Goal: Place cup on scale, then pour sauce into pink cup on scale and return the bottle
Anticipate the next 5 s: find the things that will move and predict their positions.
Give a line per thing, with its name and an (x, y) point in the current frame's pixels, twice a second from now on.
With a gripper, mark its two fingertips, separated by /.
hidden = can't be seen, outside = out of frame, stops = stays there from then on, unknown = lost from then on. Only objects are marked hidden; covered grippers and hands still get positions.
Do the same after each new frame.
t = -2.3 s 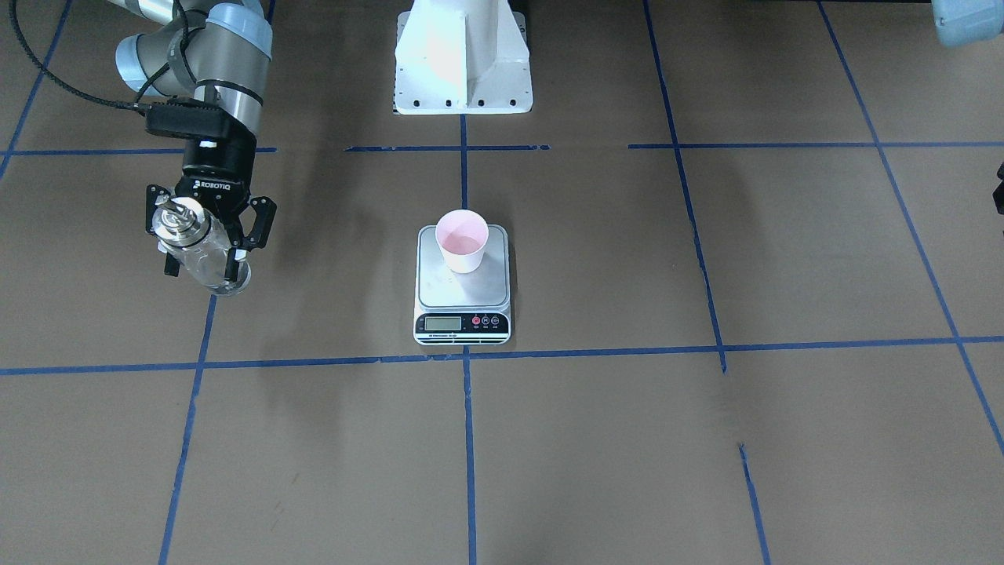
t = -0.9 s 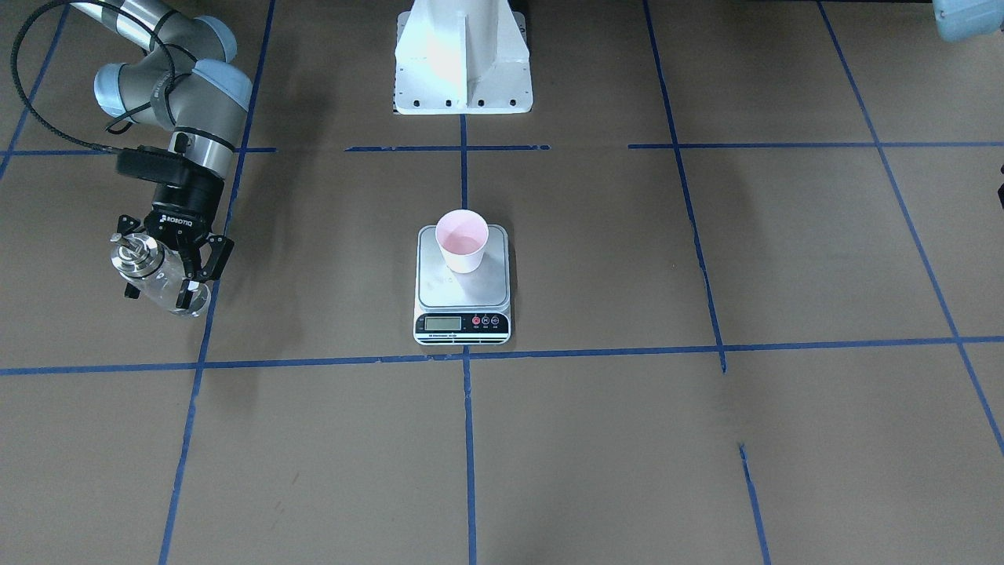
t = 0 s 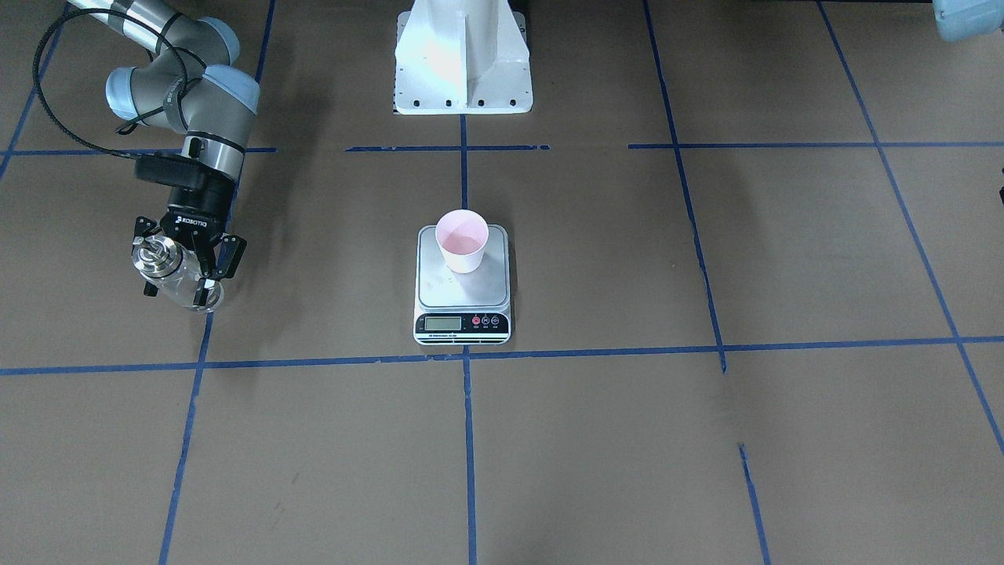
robot's right gripper: (200, 304)/(158, 296) (199, 304)/(157, 298) (196, 306)/(154, 299) (197, 306)/(155, 299) (200, 306)/(158, 299) (199, 307)/(157, 300) (201, 306)/(159, 299) (208, 303)/(156, 295) (213, 301)/(154, 291) (217, 293)/(156, 284) (213, 286)/(152, 278)

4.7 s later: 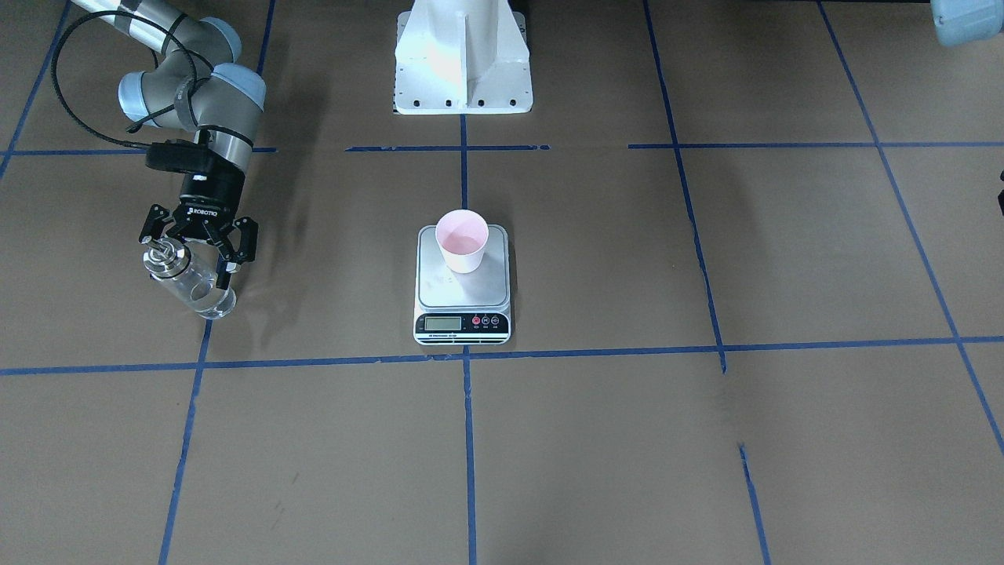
robot's right gripper: (218, 290)/(158, 281) (212, 281)/(151, 273) (218, 271)/(158, 265) (219, 249)/(159, 244) (215, 219)/(153, 217) (194, 181)/(129, 183) (182, 157)/(110, 160) (107, 180)/(23, 175) outside outside outside

